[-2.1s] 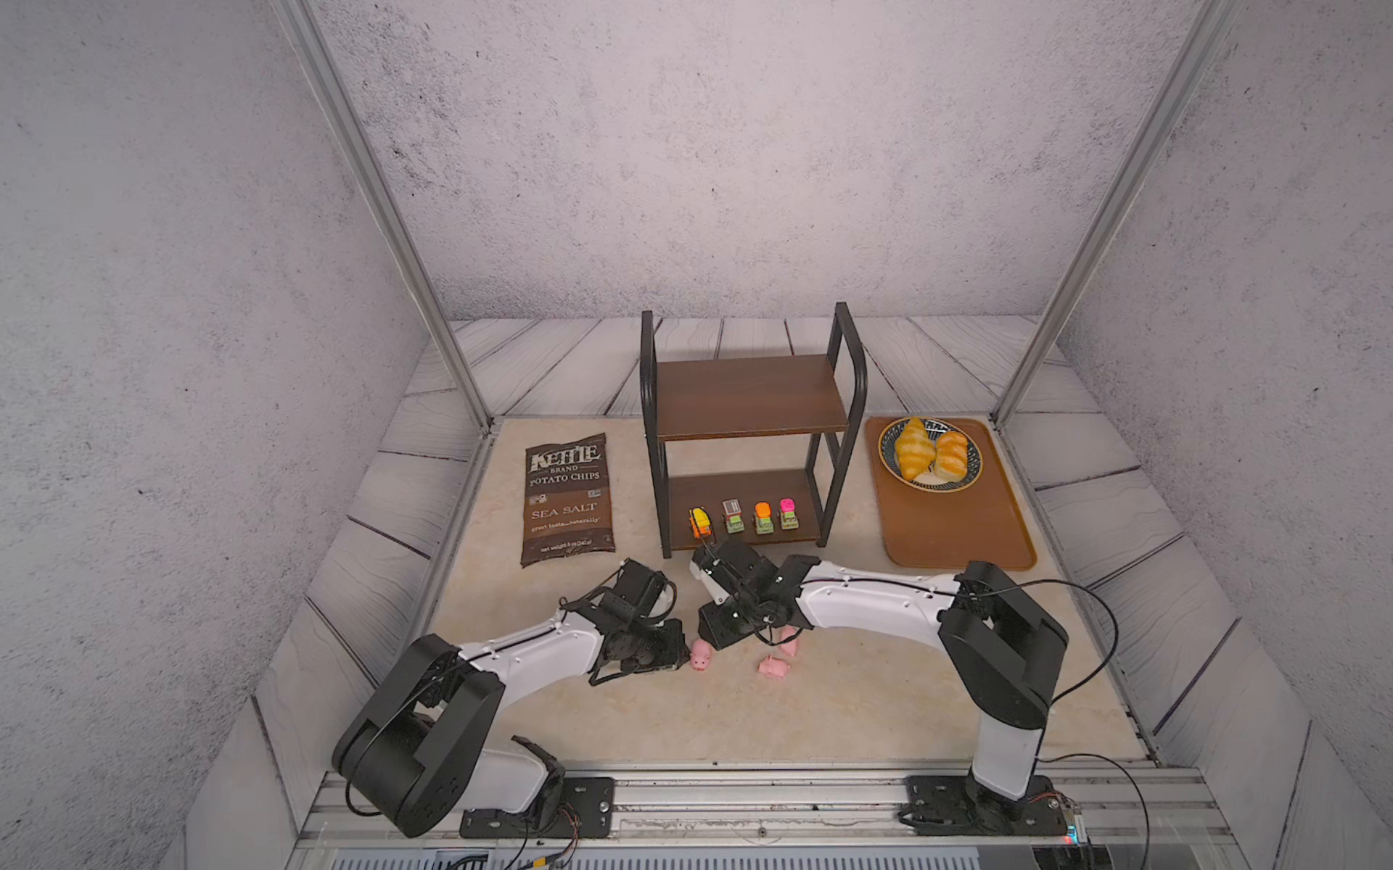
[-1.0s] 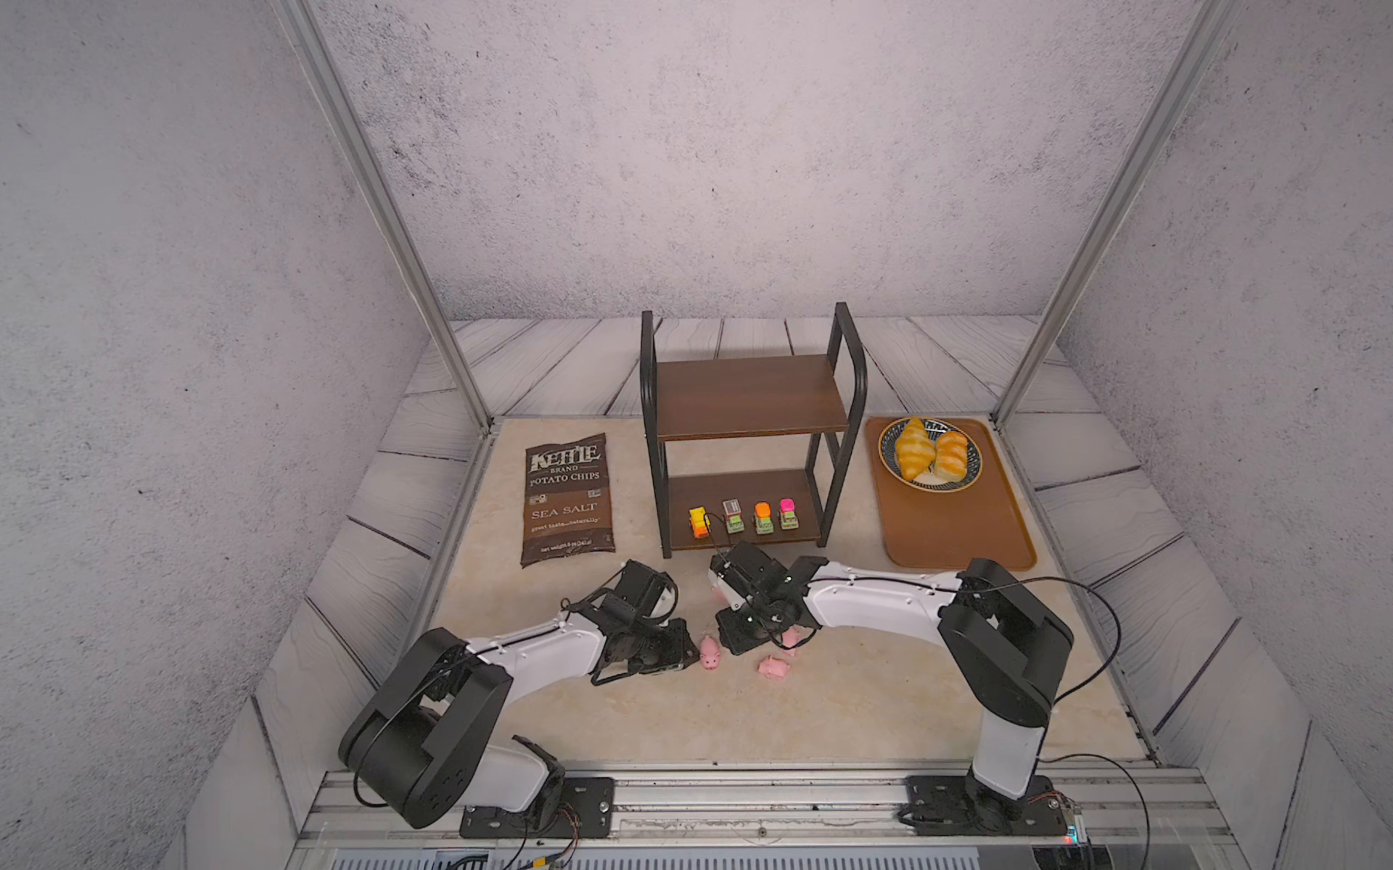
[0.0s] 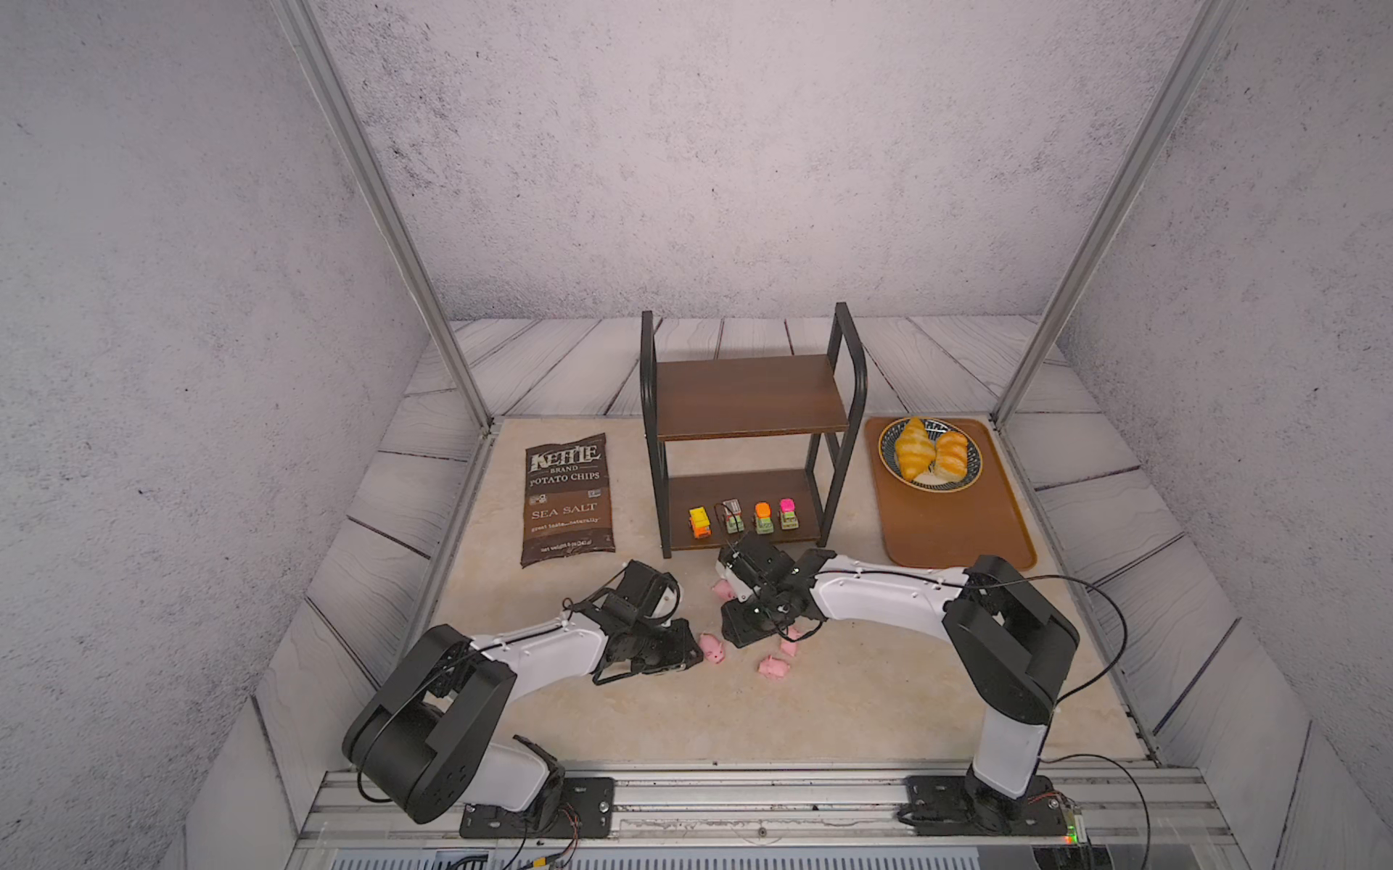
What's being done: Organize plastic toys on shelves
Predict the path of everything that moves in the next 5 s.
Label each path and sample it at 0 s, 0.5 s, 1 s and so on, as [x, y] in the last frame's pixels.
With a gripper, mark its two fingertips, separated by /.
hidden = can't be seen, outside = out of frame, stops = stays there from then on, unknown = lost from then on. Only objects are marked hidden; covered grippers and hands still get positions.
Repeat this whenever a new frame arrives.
pink toy pig: [710, 648] [710, 648] [710, 648] [714, 648] [714, 635] [701, 526] [686, 432] [690, 406] [682, 407] stops
robot's left gripper: [692, 660]/[702, 658] [692, 660]/[702, 658] [692, 660]/[702, 658] [694, 659]/[704, 657] [665, 639]/[680, 637] [644, 627]/[661, 624] [644, 628]/[662, 625] [646, 630]/[663, 628] stops
robot's right gripper: [723, 636]/[743, 629] [718, 647]/[739, 638] [709, 650]/[726, 643] [708, 656]/[717, 652] [716, 639]/[719, 638] [698, 539]/[700, 537] [690, 423]/[693, 423] [692, 408]/[695, 409] [684, 404]/[694, 408] [679, 400]/[697, 406] [690, 431]/[710, 430]

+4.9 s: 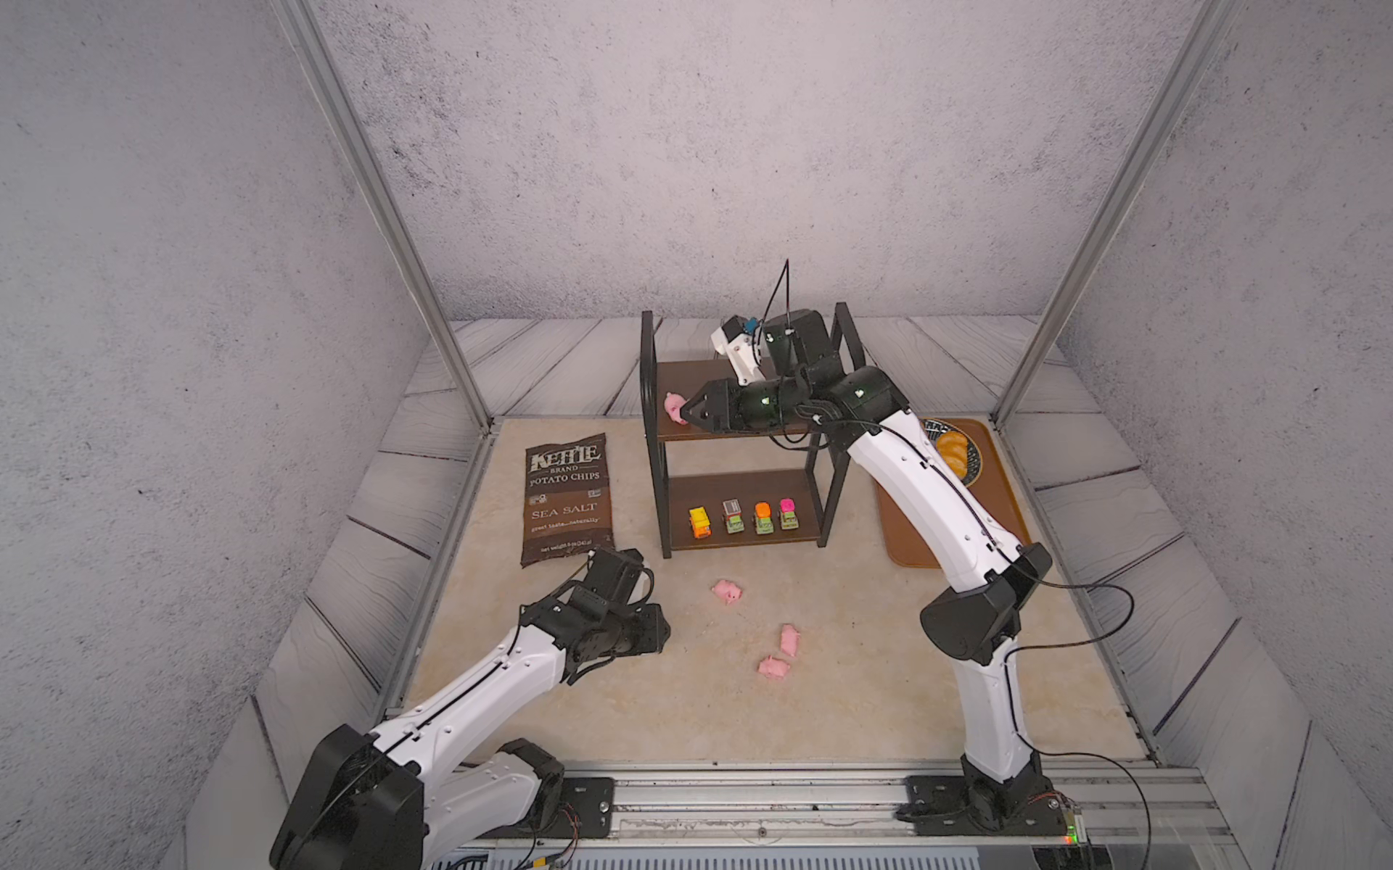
pink toy pig: [727, 589] [727, 589] [727, 589] [727, 590] [728, 596] [718, 616] [710, 629] stops
robot's left gripper: [651, 633]/[668, 631] [670, 627]/[694, 627] [684, 615]/[711, 613] [681, 613]/[707, 608] [678, 614]/[702, 609] [678, 623]/[698, 620] [671, 636]/[689, 633] [682, 628]/[701, 625] [692, 624]/[713, 620] [679, 627]/[691, 624] [690, 640]/[695, 639]
robot's right gripper: [681, 413]/[701, 414] [750, 519]/[766, 509] [764, 614]/[784, 605] [730, 592]/[756, 582] [722, 588]/[733, 584] [721, 598]/[725, 598] [707, 627]/[712, 627] [709, 624]/[724, 623] [722, 619]/[742, 616] [734, 623]/[746, 620] [722, 625]/[729, 623]

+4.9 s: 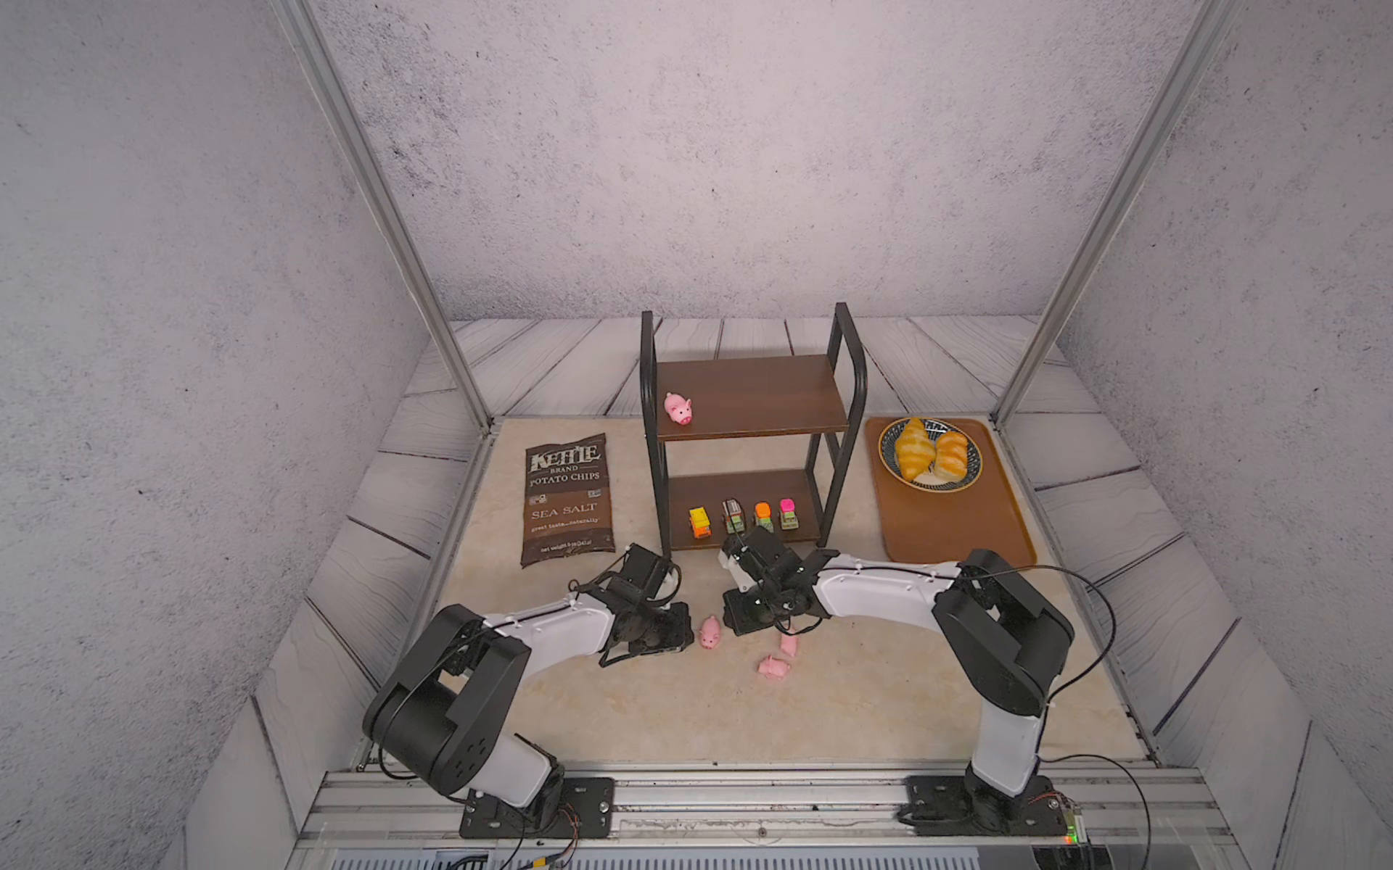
pink toy pig: [710, 631] [711, 633] [712, 635] [713, 635] [714, 635] [714, 635] [710, 611] [712, 547] [715, 474] [718, 407] [720, 407]
robot's left gripper: [688, 640]/[693, 639] [697, 643]/[702, 642] [695, 643]/[701, 643] [696, 644]/[702, 644] [697, 644]/[704, 644] [698, 644]/[705, 644] [668, 632]/[688, 631] [650, 626]/[674, 625] stops
robot's right gripper: [724, 623]/[731, 621] [714, 622]/[723, 619] [731, 621]/[750, 616] [718, 631]/[742, 624] [711, 641]/[729, 636] [714, 638]/[717, 638] [716, 621]/[718, 620] [716, 518]/[718, 517] [720, 409]/[722, 409] stops

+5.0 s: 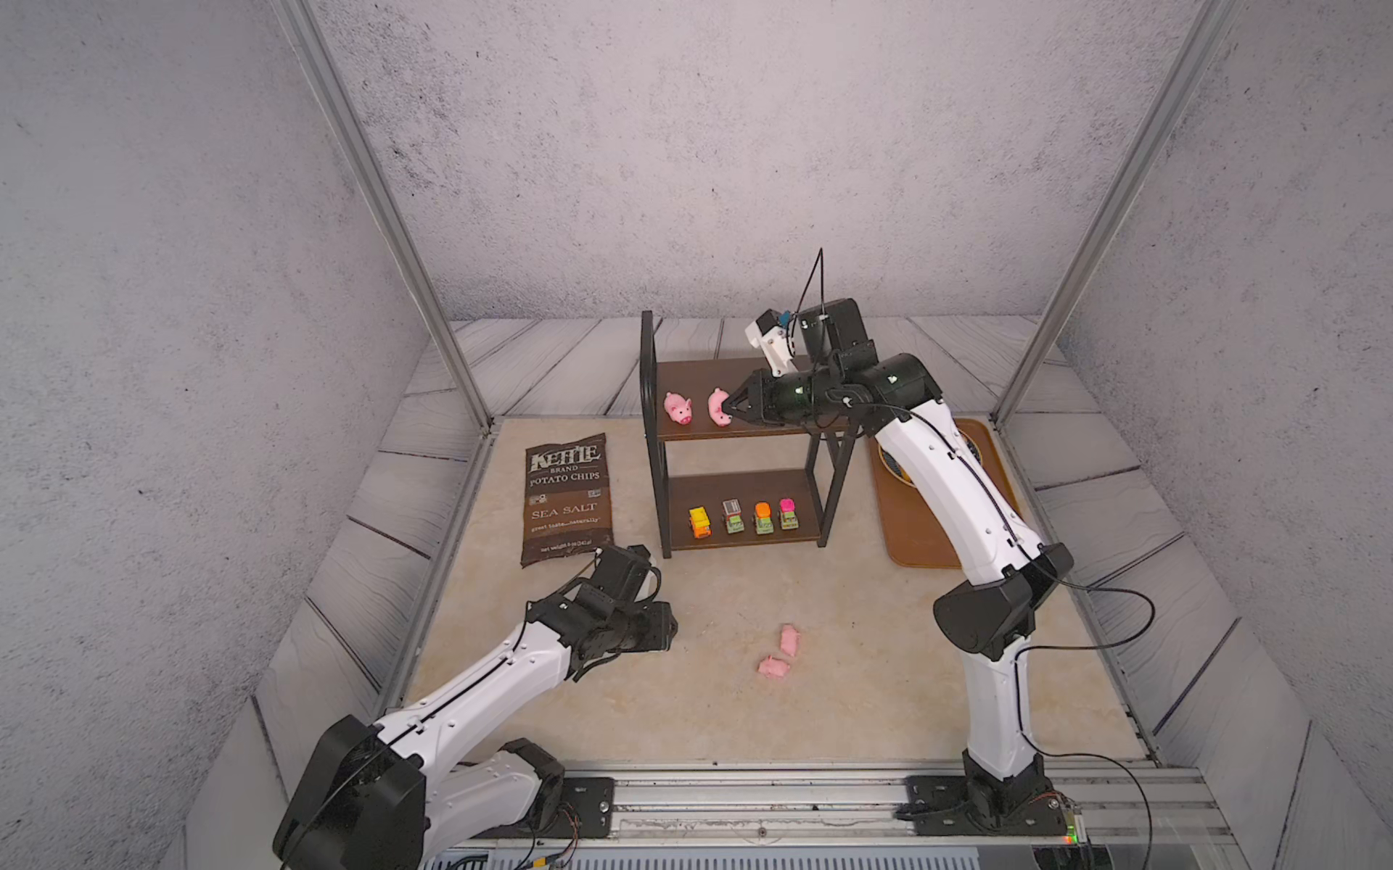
pink toy pig: [773, 666] [773, 666] [773, 666] [773, 666] [773, 666] [773, 668] [760, 663] hidden hidden [709, 655] [707, 653]
robot's left gripper: [652, 629]/[675, 627] [652, 630]/[676, 628] [653, 630]/[676, 629] [681, 629]/[703, 630] [731, 653]/[760, 661] [756, 653]/[779, 659] [757, 651]/[761, 652] [699, 623]/[703, 624] [698, 633]/[720, 637] [679, 630]/[708, 633] [675, 642]/[690, 642]
robot's right gripper: [723, 408]/[725, 408] [714, 403]/[730, 406] [713, 399]/[735, 401] [745, 459]/[766, 451] [797, 597]/[819, 590] [803, 624]/[826, 621] [797, 622]/[819, 620] [776, 635]/[797, 632] [762, 642]/[783, 638] [746, 651]/[764, 646] [724, 673]/[732, 670]

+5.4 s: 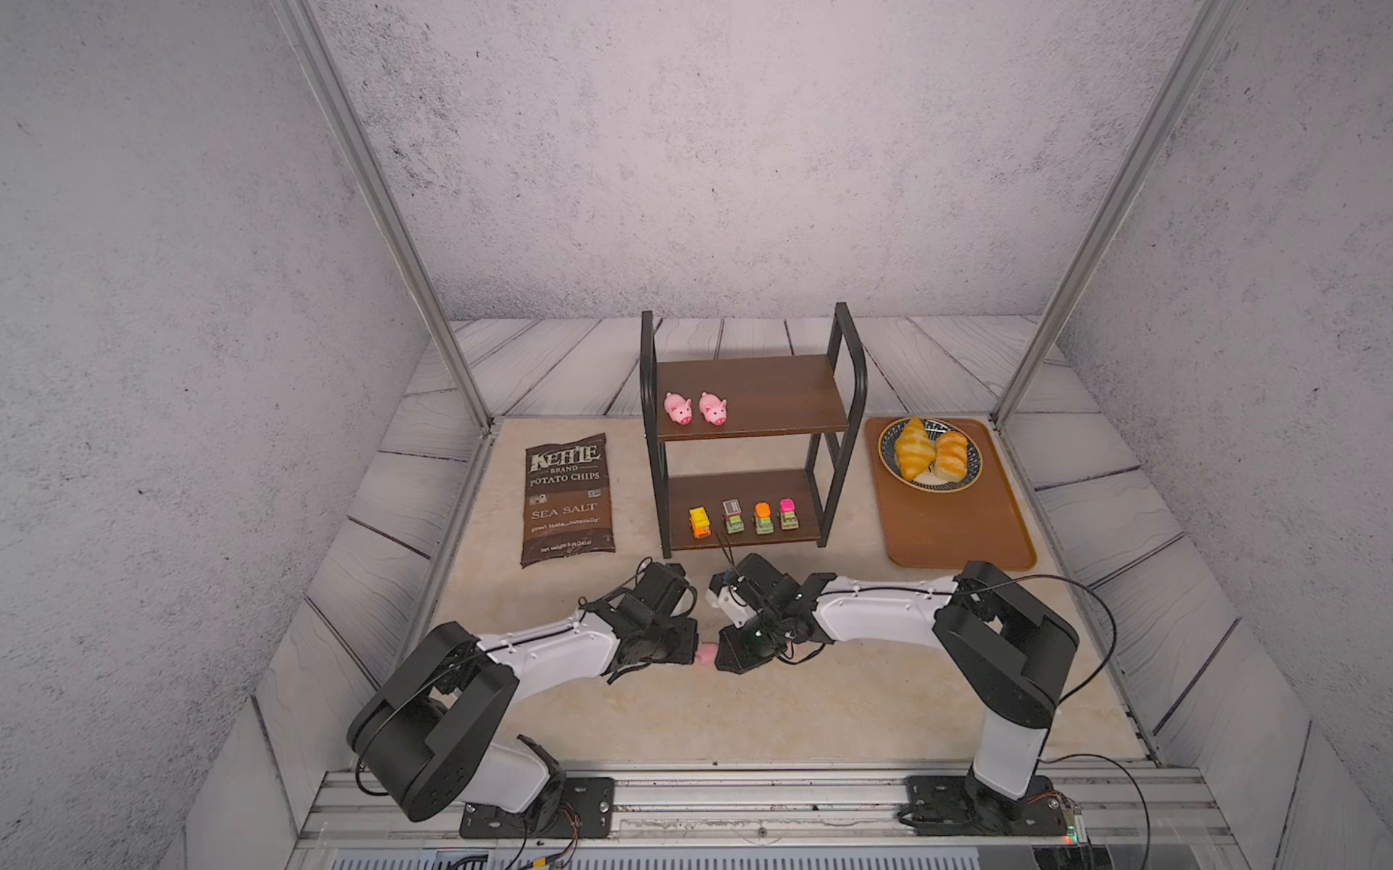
pink toy pig: [705, 652] [704, 643] [704, 639] [708, 639] [710, 639] [712, 639] [714, 637] [723, 620] [744, 546] [760, 443] [753, 403]
robot's left gripper: [689, 646]/[693, 646] [690, 654]/[696, 654] [682, 654]/[690, 655] [695, 651]/[702, 651] [697, 650]/[704, 650] [699, 649]/[705, 649] [700, 648]/[706, 649] [672, 634]/[694, 635] [646, 613]/[672, 614] stops
robot's right gripper: [717, 666]/[725, 662] [717, 644]/[726, 641] [731, 639]/[748, 632] [724, 643]/[747, 636] [717, 640]/[734, 635] [713, 642]/[726, 638] [714, 641]/[719, 640] [728, 637]/[731, 637] [749, 562]/[752, 562] [770, 440]/[772, 440] [759, 411]/[761, 411]

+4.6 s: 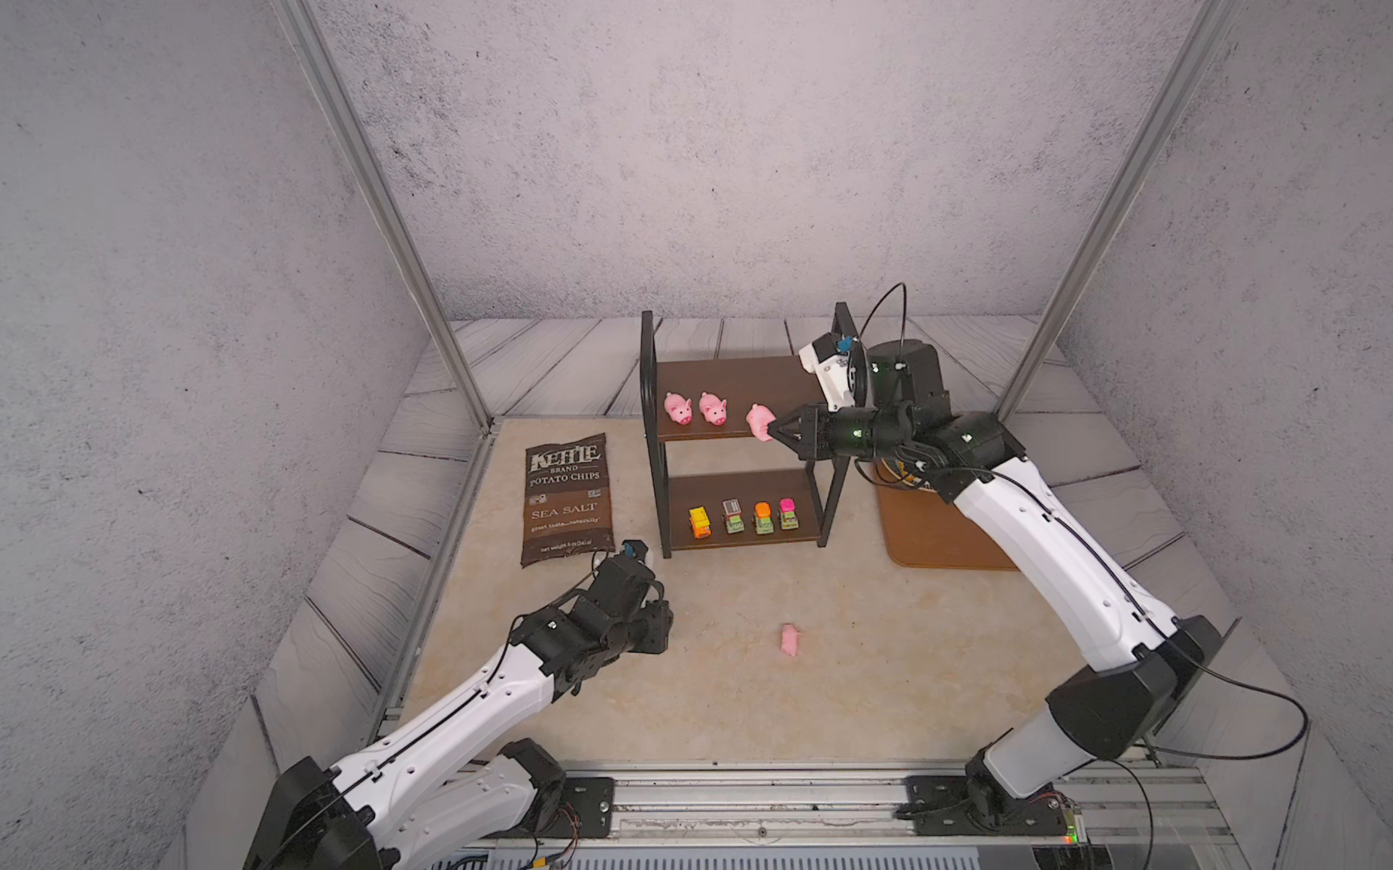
pink toy pig: [762, 422] [751, 398] stops
robot's left gripper: [644, 617]/[670, 618] [643, 617]/[670, 619] [643, 618]/[670, 620] [643, 618]/[670, 620] [644, 619]/[670, 620] [644, 619]/[670, 621] [678, 625]/[707, 630] [743, 635]/[772, 643] [774, 639]/[791, 644] [754, 633]/[766, 637] [751, 632]/[763, 636]
robot's right gripper: [768, 430]/[771, 429] [757, 404]/[760, 405] [759, 403]/[761, 404] [762, 402]/[764, 402] [756, 394]/[766, 398] [753, 393]/[768, 398] [759, 429]/[776, 429] [815, 535]/[832, 529] [824, 602]/[843, 601] [810, 614]/[828, 613] [796, 613]/[805, 612]

